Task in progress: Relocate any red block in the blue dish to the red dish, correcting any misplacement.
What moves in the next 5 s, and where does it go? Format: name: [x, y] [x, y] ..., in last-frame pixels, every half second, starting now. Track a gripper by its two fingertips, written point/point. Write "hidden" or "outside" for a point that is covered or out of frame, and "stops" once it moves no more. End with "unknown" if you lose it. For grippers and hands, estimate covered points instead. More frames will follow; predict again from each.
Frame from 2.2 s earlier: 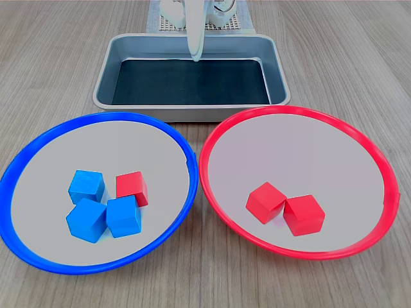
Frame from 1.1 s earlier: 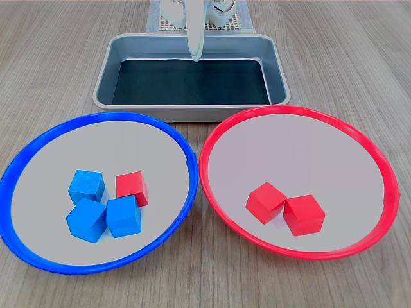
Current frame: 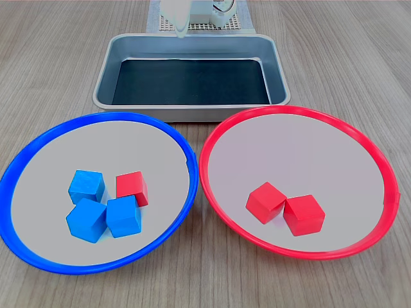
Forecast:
red cube: [132, 189] [132, 189] [132, 189] [132, 189] [132, 189] [131, 189] [127, 189] [121, 190] [115, 190] [115, 185] [128, 158]
blue cube: [87, 188] [87, 188] [87, 188] [87, 188] [87, 188] [86, 188] [81, 188] [77, 190] [72, 191] [73, 192] [76, 193]
white robot gripper: [181, 37]/[180, 30] [155, 77]/[167, 73] [129, 118]/[154, 117] [103, 158]/[141, 160] [110, 168]/[153, 170] [111, 177]/[160, 180] [95, 182]/[147, 187] [94, 186]/[141, 189] [92, 190]/[136, 191] [94, 187]/[136, 188] [107, 160]/[148, 164]

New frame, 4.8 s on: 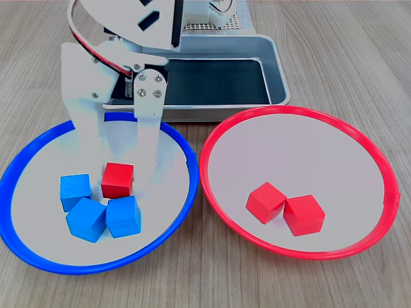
red cube: [118, 180] [143, 124] [249, 119] [286, 148] [286, 167] [297, 177] stops
white robot gripper: [97, 183]/[137, 185] [123, 126]/[164, 133] [228, 124]/[270, 127] [266, 151]/[307, 152] [268, 168]/[306, 169] [278, 178]/[317, 179] [268, 139]/[299, 136] [259, 99]/[282, 94] outside outside outside

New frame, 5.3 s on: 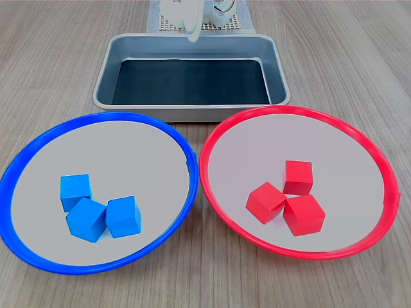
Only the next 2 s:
white robot gripper: [193, 41]/[189, 32] [196, 49]/[192, 41] [198, 56]/[195, 50] [199, 58]/[196, 52] [200, 60]/[197, 53]

